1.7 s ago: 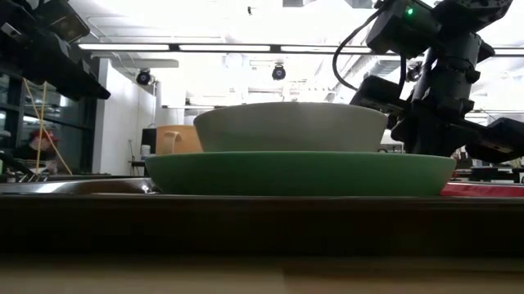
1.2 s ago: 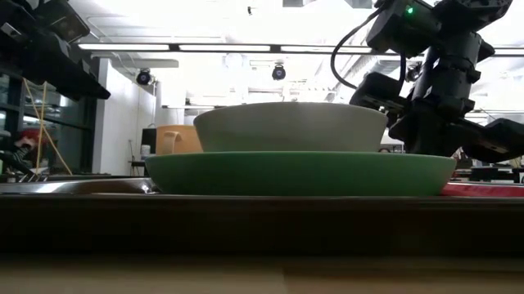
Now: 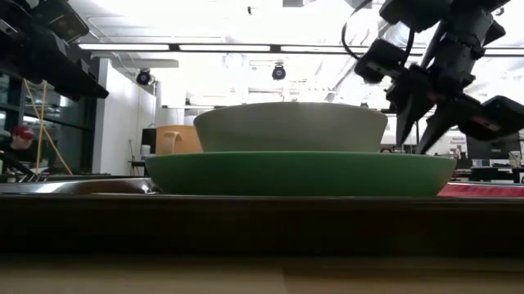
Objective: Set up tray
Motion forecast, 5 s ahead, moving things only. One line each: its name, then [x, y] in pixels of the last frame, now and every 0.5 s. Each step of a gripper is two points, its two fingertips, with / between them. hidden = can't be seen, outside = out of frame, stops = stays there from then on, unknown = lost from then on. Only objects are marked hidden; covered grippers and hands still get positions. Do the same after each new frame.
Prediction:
robot's left gripper: [108, 97]/[96, 88] [105, 96]/[92, 85] [98, 95]/[84, 82] [106, 74]/[93, 56] [106, 39]/[89, 13] [118, 45]/[107, 18] [113, 35]/[105, 4] [72, 48]/[73, 19] outside/[6, 56] outside outside
robot's right gripper: [399, 145]/[412, 153] [380, 116]/[390, 124] [374, 102]/[383, 110] [371, 96]/[379, 105] [364, 88]/[371, 98] [361, 83]/[368, 93] [362, 82]/[369, 92] [354, 89]/[359, 98] [330, 69]/[332, 78] [328, 73]/[331, 82] [339, 102]/[342, 108]

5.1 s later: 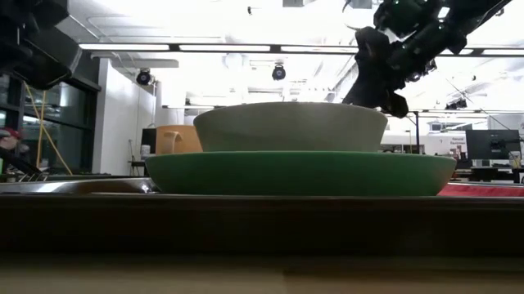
robot's right gripper: [342, 106]/[345, 111] [354, 94]/[355, 99] [386, 63]/[386, 69] [400, 68]/[399, 75] [398, 82]/[397, 89] [398, 89]/[397, 96] [398, 87]/[397, 94] [398, 79]/[396, 86] stops

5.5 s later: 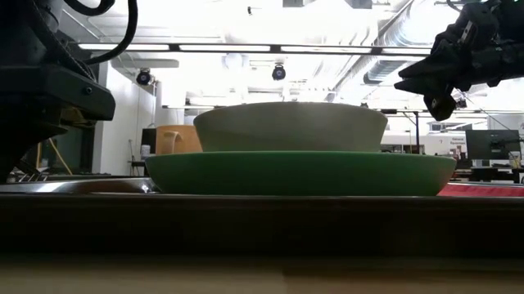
fork with teal handle: hidden hidden hidden hidden hidden hidden [8, 178] [12, 131] [42, 68] [106, 47] [180, 57]
robot's left gripper: outside outside outside outside outside outside outside outside [53, 55]/[58, 56] [117, 52]/[122, 52] [216, 65]/[219, 63]
robot's right gripper: [398, 77]/[396, 84] [397, 77]/[396, 85] [397, 77]/[396, 85] [397, 77]/[396, 85] [397, 77]/[396, 85] [396, 79]/[394, 86] [396, 79]/[394, 87] [396, 79]/[394, 87] [396, 79]/[394, 87] [396, 78]/[395, 86] [398, 60]/[396, 70]

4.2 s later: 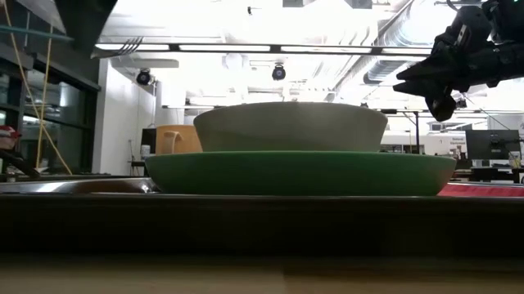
fork with teal handle: [62, 41] [136, 51] [210, 61] [258, 63] [300, 62] [310, 56] [317, 53] [326, 49] [326, 51] [334, 60] [339, 66]
robot's left gripper: [80, 51]/[84, 51] [165, 57]/[169, 57] [236, 66]/[239, 65] [280, 62]/[283, 60] [307, 54]/[310, 52] [316, 47]/[319, 45] [322, 42]/[324, 40] [331, 34]/[333, 31] [330, 34]/[333, 32] [335, 53]/[337, 51] [342, 50]/[345, 48]
robot's right gripper: [396, 79]/[394, 87] [398, 75]/[397, 84] [398, 58]/[396, 68] [385, 50]/[382, 61] [375, 39]/[370, 51] [354, 33]/[349, 45] [343, 33]/[335, 52] [339, 35]/[331, 58] [331, 38]/[324, 60] [329, 43]/[324, 67] [329, 55]/[326, 76]

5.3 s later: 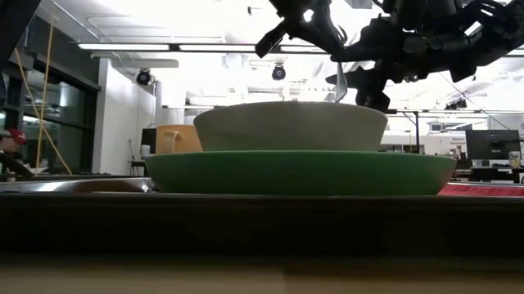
fork with teal handle: [340, 68] [342, 70] [343, 71] [344, 72] [350, 70] [360, 67] [369, 63] [410, 38] [436, 21] [448, 24] [458, 37]
robot's left gripper: [341, 51]/[343, 49] [341, 51]/[343, 49] [342, 51]/[344, 48] [342, 51]/[346, 47] [342, 50]/[348, 45] [340, 50]/[345, 44] [330, 48]/[335, 43] [310, 55]/[315, 50] [275, 46]/[280, 42] [233, 32]/[237, 30] [216, 23]/[219, 22]
robot's right gripper: [329, 64]/[327, 79] [330, 69]/[329, 74] [330, 70]/[330, 71] [331, 70]/[331, 70] [333, 69]/[333, 69] [337, 77]/[337, 77] [356, 62]/[356, 62] [392, 30]/[392, 30] [414, 17]/[414, 17] [431, 20]/[431, 20] [450, 38]/[450, 38]

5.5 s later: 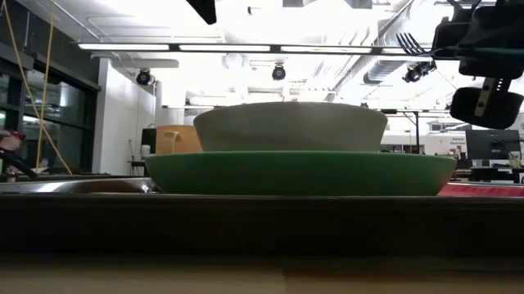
fork with teal handle: [468, 51] [475, 57] [480, 65] [484, 79] [487, 93] [489, 105] [490, 116] [490, 125] [488, 134] [481, 134] [483, 144]
robot's left gripper: [212, 24]/[215, 23] [197, 28]/[199, 27] [189, 46]/[190, 44] [186, 47]/[187, 44] [192, 45]/[192, 42] [191, 52]/[191, 49] stops
robot's right gripper: [461, 45]/[461, 45] [465, 51]/[465, 51] [460, 63]/[460, 63] [462, 78]/[462, 78] [471, 105]/[471, 105] [476, 107]/[476, 107] [484, 110]/[484, 110] [497, 129]/[497, 129] [493, 141]/[493, 141] [479, 132]/[479, 132] [484, 154]/[484, 154]

